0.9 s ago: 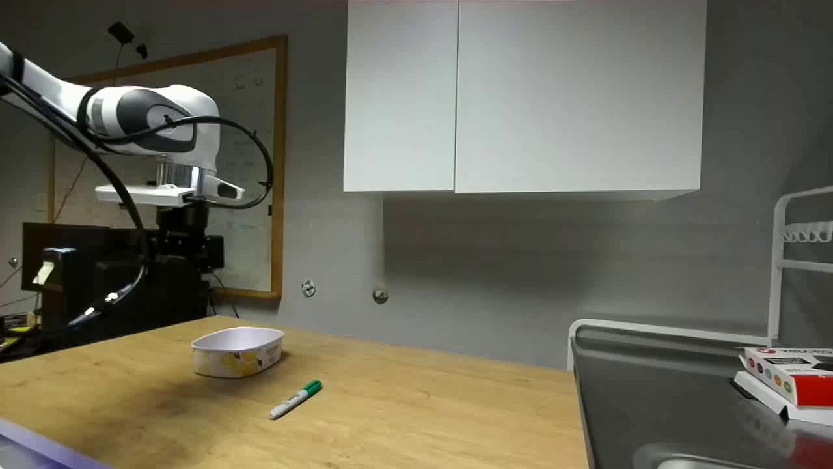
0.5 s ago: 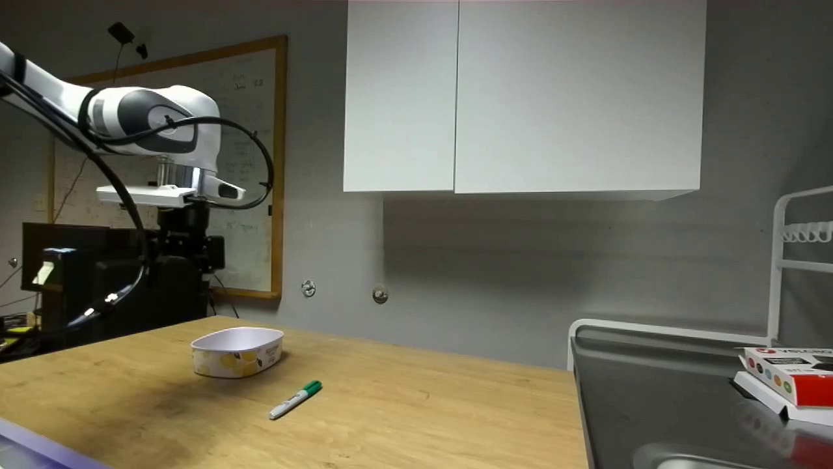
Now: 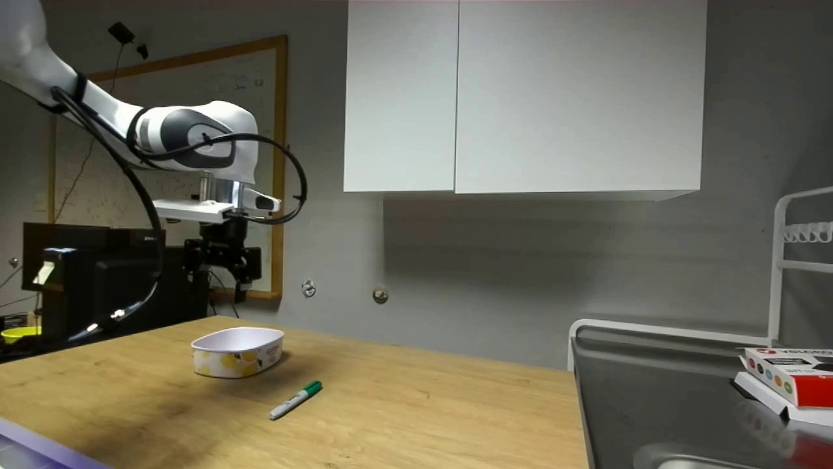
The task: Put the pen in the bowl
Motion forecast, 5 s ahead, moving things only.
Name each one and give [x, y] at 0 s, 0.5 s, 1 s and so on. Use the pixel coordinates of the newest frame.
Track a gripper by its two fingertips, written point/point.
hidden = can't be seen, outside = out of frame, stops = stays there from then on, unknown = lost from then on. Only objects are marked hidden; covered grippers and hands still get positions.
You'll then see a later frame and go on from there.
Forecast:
green-capped marker pen: [295, 400] [295, 400] [295, 400] [295, 400] [296, 400] [298, 401] [303, 404] [308, 404] [304, 365] [290, 304] [263, 289]
gripper: [239, 303]/[199, 296] [281, 337]/[243, 326] [300, 362]/[262, 350] [312, 377]/[275, 366] [328, 396]/[292, 383] [332, 407]/[295, 393] [329, 405]/[310, 399] [327, 402]/[317, 399] [329, 363]/[319, 361] [308, 295]/[301, 293] [279, 275]/[273, 274]

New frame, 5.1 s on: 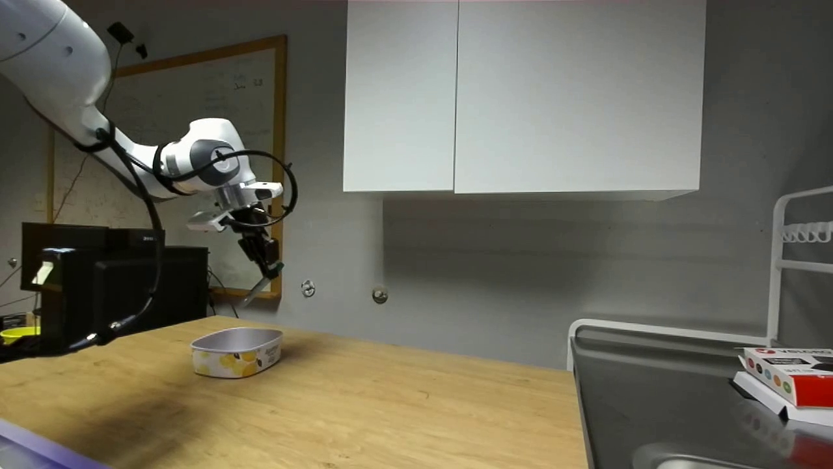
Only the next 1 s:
green-capped marker pen: [259, 288] [247, 304] [246, 331]
gripper: [275, 276]/[270, 275] [264, 293]/[259, 292] [265, 318]/[260, 317]

